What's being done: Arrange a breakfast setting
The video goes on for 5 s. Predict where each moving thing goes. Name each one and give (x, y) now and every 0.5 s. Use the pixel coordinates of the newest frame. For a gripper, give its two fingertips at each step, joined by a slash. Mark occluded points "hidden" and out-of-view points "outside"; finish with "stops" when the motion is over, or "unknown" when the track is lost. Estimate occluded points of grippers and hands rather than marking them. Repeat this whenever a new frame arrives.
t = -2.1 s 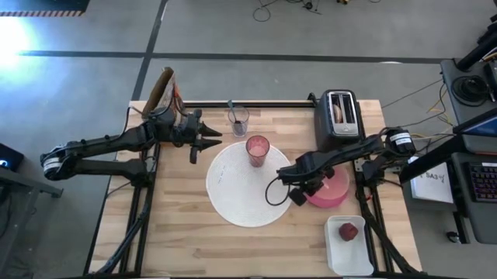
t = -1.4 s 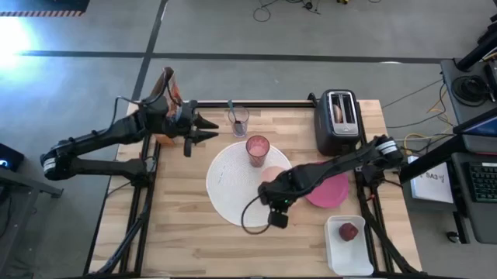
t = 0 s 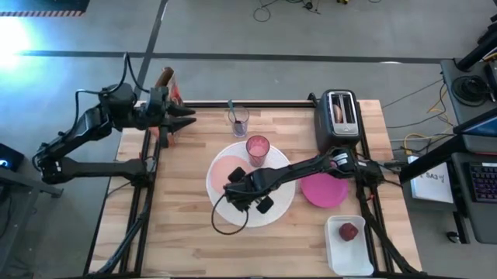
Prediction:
magenta plate: (325, 184) (325, 184) (325, 184) (325, 184) (325, 184) (325, 184) (325, 184) (325, 184) (325, 184) (312, 185) (297, 188)
robot's left gripper: (195, 112)/(196, 118) (196, 112)/(197, 118) (198, 110)/(199, 116) (198, 110)/(199, 116) (198, 111)/(199, 116) (197, 113)/(198, 119) (198, 113)/(199, 119) (205, 115)/(206, 120) stops
robot's right gripper: (245, 191)/(245, 191) (242, 193)/(242, 193) (241, 191)/(241, 191) (242, 190)/(239, 186) (252, 186)/(250, 181) (280, 198)/(280, 192) (301, 193)/(304, 189) (302, 196)/(305, 192) (302, 198)/(305, 194) (306, 198)/(306, 198) (291, 210)/(291, 210)

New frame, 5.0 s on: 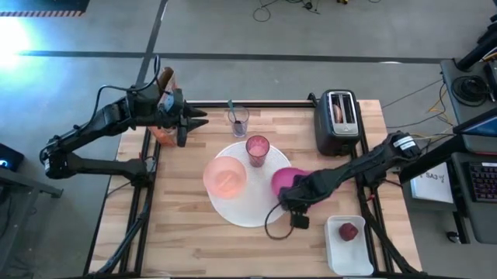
magenta plate: (297, 188) (274, 195) (273, 188) stops
robot's right gripper: (291, 210)/(291, 210) (282, 219)/(282, 218) (283, 211)/(283, 211) (281, 205)/(281, 205) (281, 206)/(281, 205) (290, 201)/(288, 197) (290, 183)/(290, 178) (298, 171)/(298, 167) (296, 175)/(296, 172) stops

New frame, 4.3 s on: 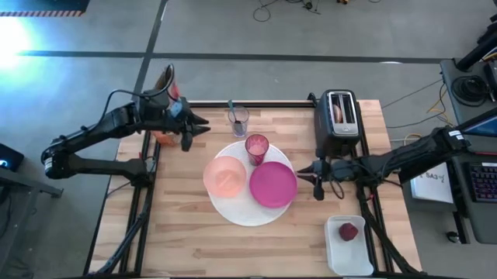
robot's left gripper: (208, 123)/(210, 128) (209, 122)/(210, 127) (209, 122)/(210, 127) (209, 122)/(210, 127) (205, 127)/(207, 132) (179, 119)/(182, 123) (162, 110)/(166, 114) (156, 101)/(161, 105) (158, 101)/(163, 105) (157, 107)/(162, 111) (159, 115)/(159, 115)
robot's right gripper: (296, 176)/(296, 173) (299, 176)/(300, 174) (303, 173)/(303, 169) (309, 170)/(309, 167) stops

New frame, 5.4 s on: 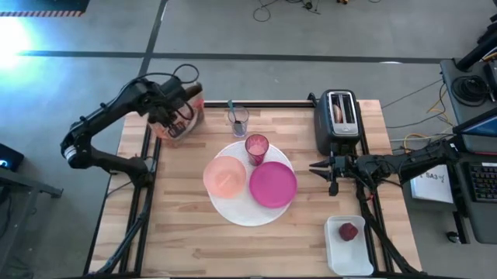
orange cereal bag: (177, 115) (189, 119) (192, 119) stops
robot's left gripper: (171, 120)/(171, 120) (180, 121)/(180, 121) (182, 119)/(182, 119) (176, 112)/(176, 112) (166, 120)/(166, 120) (161, 137)/(161, 137) (165, 144)/(165, 144) (166, 139)/(172, 143) (164, 135)/(179, 143) (168, 126)/(182, 132) (172, 123)/(184, 128)

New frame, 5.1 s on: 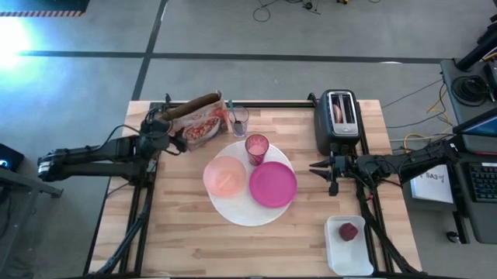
orange cereal bag: (196, 122) (194, 117) (195, 117) (196, 118) (195, 118) (184, 118) (179, 137) (176, 155) (176, 181) (178, 202) (187, 205)
robot's left gripper: (173, 122)/(183, 127) (179, 127)/(179, 127) (178, 126)/(184, 130) (184, 125)/(189, 128) (186, 127)/(186, 127) (176, 125)/(176, 125) (166, 134)/(166, 134) (167, 147)/(167, 147) (170, 165)/(170, 165) (174, 179)/(174, 179) (187, 176)/(187, 176)

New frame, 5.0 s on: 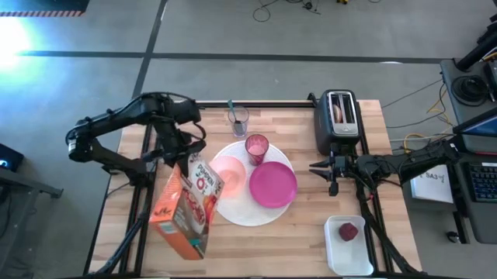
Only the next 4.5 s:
orange cereal bag: (186, 205) (200, 194) (200, 194) (200, 194) (198, 192) (193, 191) (182, 191) (179, 180) (181, 158) (174, 117)
robot's left gripper: (186, 177)/(186, 177) (195, 166)/(195, 166) (198, 161)/(198, 161) (194, 163)/(194, 163) (193, 164)/(193, 164) (189, 165)/(189, 165) (181, 172)/(181, 172) (175, 169)/(175, 169) (170, 152)/(170, 152) (167, 115)/(167, 115)

